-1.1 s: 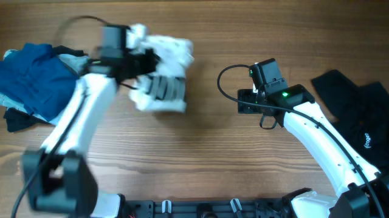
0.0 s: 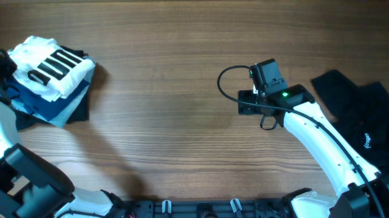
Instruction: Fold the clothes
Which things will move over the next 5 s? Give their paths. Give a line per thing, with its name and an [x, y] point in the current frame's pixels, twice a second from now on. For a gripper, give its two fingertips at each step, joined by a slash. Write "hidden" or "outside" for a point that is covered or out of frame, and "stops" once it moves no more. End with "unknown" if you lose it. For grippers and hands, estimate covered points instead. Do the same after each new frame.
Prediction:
robot's left gripper: outside/[1, 50] [14, 78]/[24, 65] [112, 46]/[138, 40] [127, 94]/[159, 92] [108, 114]/[143, 115] [108, 114]/[143, 115] [108, 114]/[143, 115] [108, 114]/[143, 115] [93, 129]/[127, 123] [99, 116]/[130, 114] [101, 118]/[131, 116]
robot's right gripper: [241, 102]/[265, 101] [240, 102]/[265, 101] [226, 77]/[254, 77] [260, 92]/[291, 97] [283, 118]/[316, 122] [288, 124]/[324, 126] [271, 114]/[305, 109] stops

